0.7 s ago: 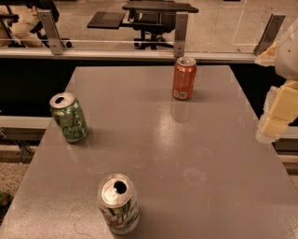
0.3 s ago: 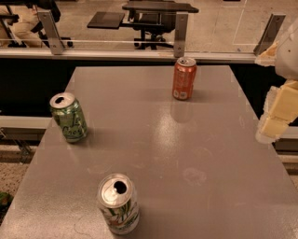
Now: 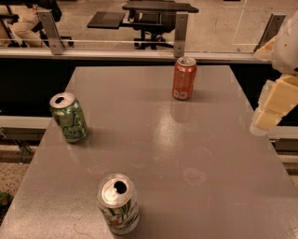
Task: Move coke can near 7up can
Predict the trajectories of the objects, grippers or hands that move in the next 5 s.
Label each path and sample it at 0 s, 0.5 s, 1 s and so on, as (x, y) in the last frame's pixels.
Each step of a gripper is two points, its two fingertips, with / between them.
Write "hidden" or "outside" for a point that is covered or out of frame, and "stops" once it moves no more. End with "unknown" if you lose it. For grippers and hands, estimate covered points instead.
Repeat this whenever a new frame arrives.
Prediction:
red coke can: (184, 79) (184, 79) (184, 79) (184, 79) (184, 79) (184, 79) (184, 79) (184, 79) (184, 80) (186, 84) (186, 96)
robot gripper: (257, 132)/(256, 56) (240, 111)/(249, 47) (224, 95)/(240, 50) (206, 90)/(220, 57) (194, 88)/(205, 61) (185, 88)/(194, 65) (176, 88)/(183, 68) (175, 84)/(179, 73) (176, 85)/(179, 74) (178, 90)/(180, 77) (180, 104)/(181, 86)

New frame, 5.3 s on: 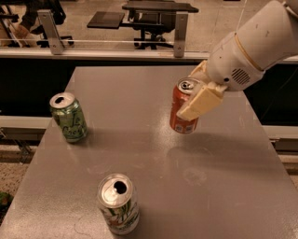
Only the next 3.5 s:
red coke can: (186, 106) (185, 113) (184, 117) (181, 132) (178, 151) (172, 165) (167, 173) (163, 177)
robot gripper: (180, 115)/(180, 93) (180, 123)/(179, 98) (179, 129)/(177, 101) (177, 146)/(174, 113) (174, 168)/(169, 128) (169, 182)/(162, 141) (164, 190)/(156, 149) (161, 195)/(152, 153)

